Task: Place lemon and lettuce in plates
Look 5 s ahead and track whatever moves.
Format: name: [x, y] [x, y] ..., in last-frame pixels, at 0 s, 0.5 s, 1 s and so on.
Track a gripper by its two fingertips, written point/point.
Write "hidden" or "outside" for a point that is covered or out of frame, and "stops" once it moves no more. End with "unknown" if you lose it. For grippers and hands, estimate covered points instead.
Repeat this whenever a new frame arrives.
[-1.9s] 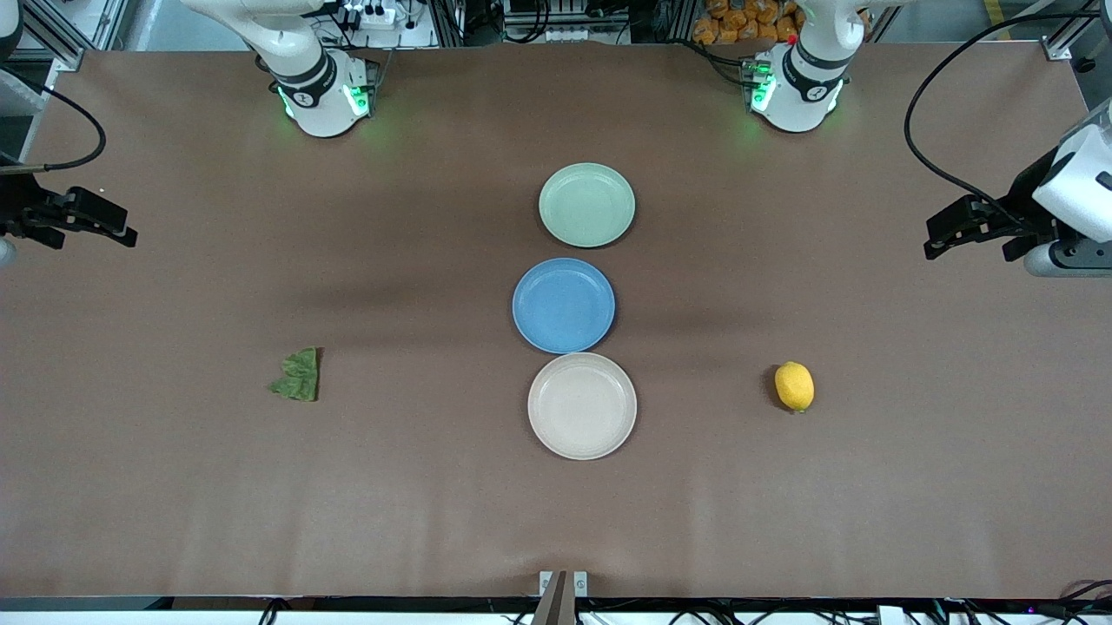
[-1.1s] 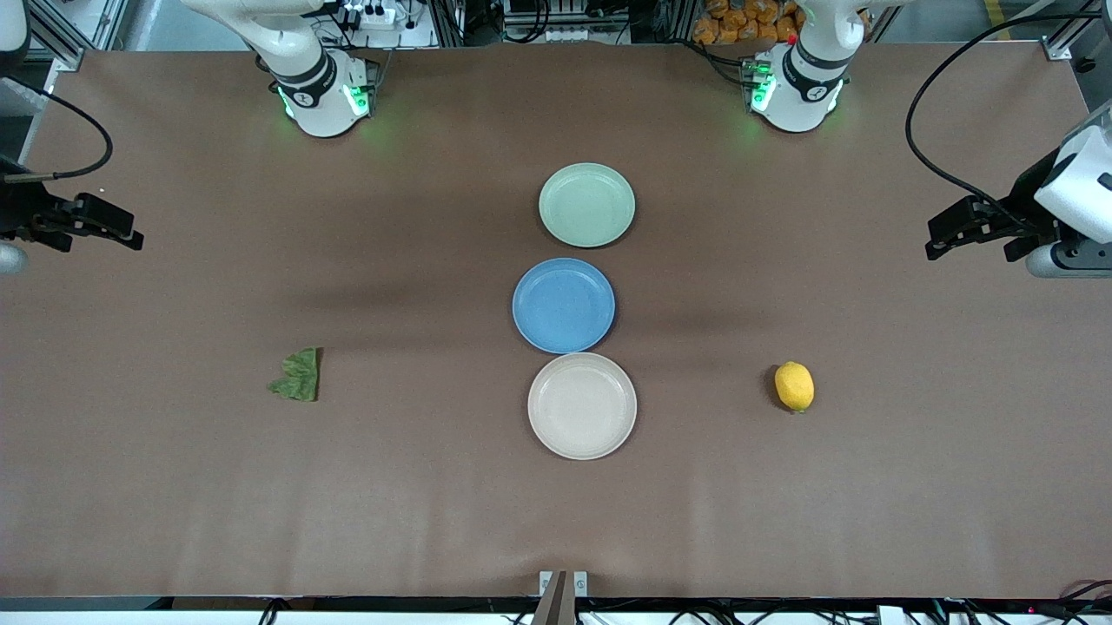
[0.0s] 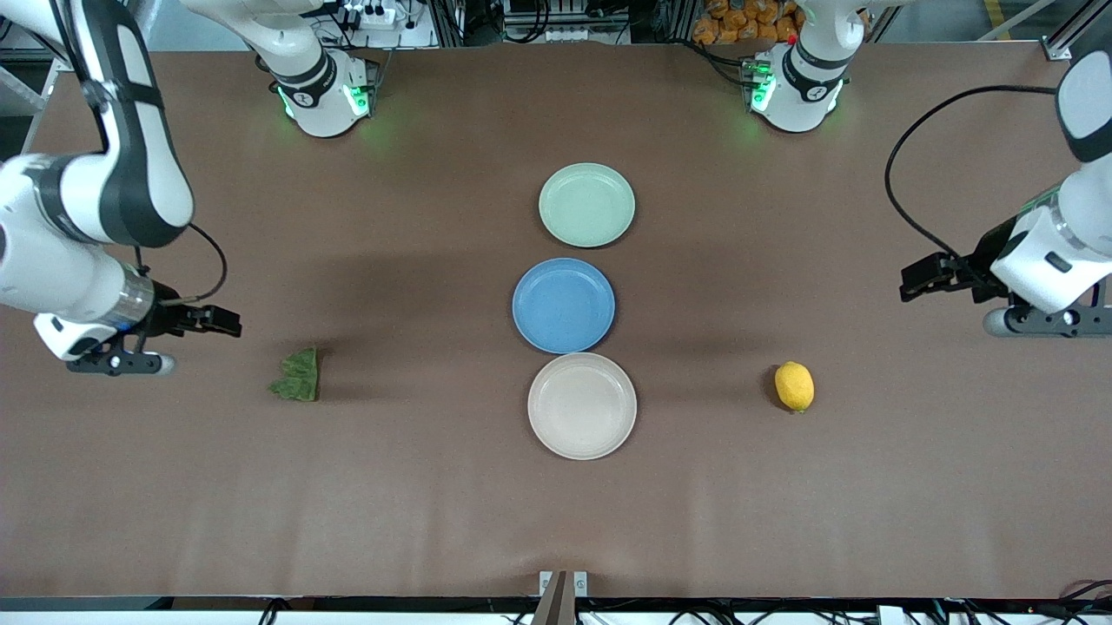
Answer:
green lettuce leaf: [297, 377] [297, 377] [297, 377] [297, 377] [297, 377] [301, 371] [330, 352] [379, 325] [457, 288] [552, 206] [579, 182]
robot's left gripper: [904, 297]/[970, 298] [875, 337]/[935, 337] [828, 365]/[883, 363] [794, 388]/[846, 385] [776, 391]/[825, 389] [766, 391]/[812, 390] [760, 393]/[805, 392] [759, 395]/[804, 395] [767, 398]/[800, 397] [772, 396]/[799, 396] [777, 403]/[806, 403]
robot's right gripper: [185, 331]/[237, 332] [226, 358]/[273, 361] [261, 372]/[305, 375] [270, 375]/[313, 379] [290, 379]/[312, 381] [310, 377]/[312, 377] [313, 355]/[315, 355] [386, 327]/[388, 328] [464, 288]/[465, 288] [555, 213]/[556, 214] [587, 178]/[594, 181]

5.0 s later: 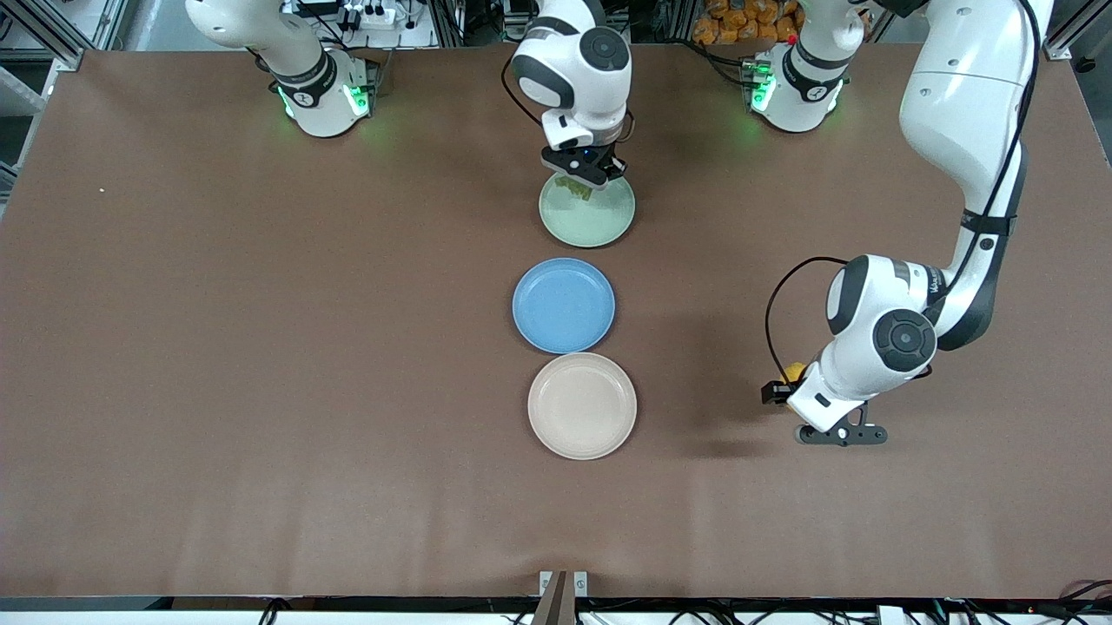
yellow lemon: [799, 385] [742, 389] [690, 382] [650, 389] [609, 395] [601, 399] [596, 411] stops
robot's left gripper: [776, 404]/[806, 404] [719, 405]/[750, 407] [667, 396]/[698, 398] [607, 400]/[636, 402] [587, 410]/[614, 411] [579, 410]/[606, 412] [571, 411]/[613, 414] [566, 417]/[611, 421] [600, 412]/[649, 412] [660, 415]/[711, 417] [733, 420]/[783, 423]
robot's right gripper: [587, 177]/[595, 181] [574, 183]/[608, 198] [514, 236]/[557, 254] [397, 316]/[443, 332] [298, 351]/[344, 365] [275, 358]/[322, 368] [259, 356]/[306, 367] [233, 361]/[280, 371] [209, 349]/[258, 356] [218, 320]/[268, 323] [173, 310]/[227, 311]

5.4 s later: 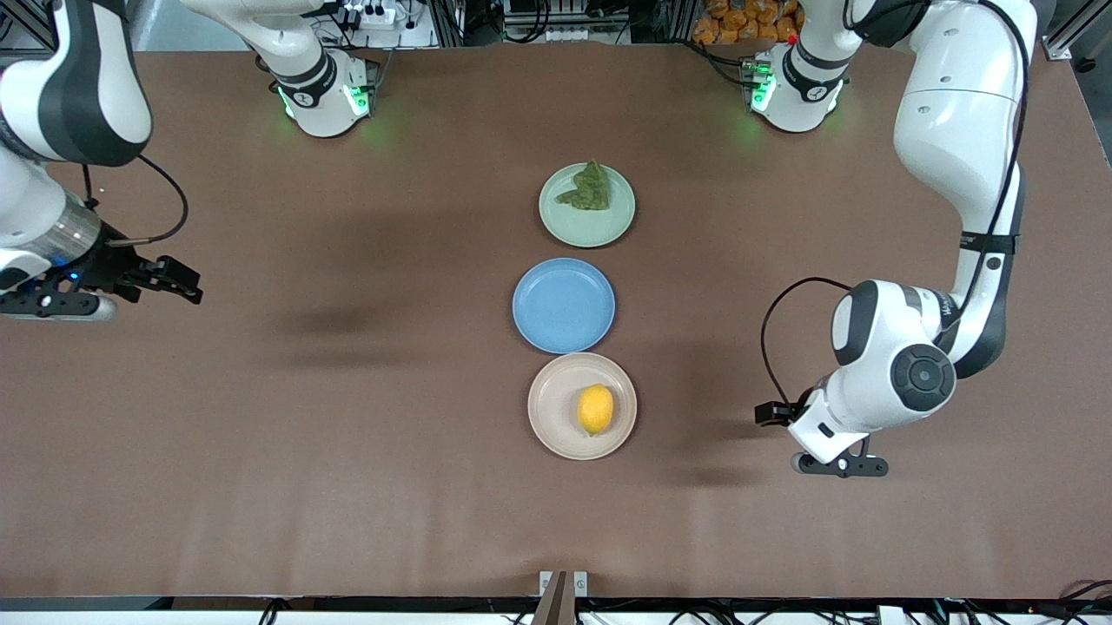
robot's left gripper: [763, 422]/[813, 424] [792, 420]/[843, 422] [824, 410]/[878, 411] [858, 392]/[916, 391] [875, 341]/[936, 340] [894, 284]/[958, 283] [918, 246]/[988, 245] [931, 235]/[1003, 237] [936, 240]/[1009, 242] [938, 245]/[1011, 247] [932, 252]/[1005, 254]
robot's right gripper: [140, 297]/[198, 299] [88, 270]/[152, 271] [47, 243]/[117, 244] [31, 225]/[103, 226] [29, 225]/[102, 225] [33, 223]/[106, 222] stops

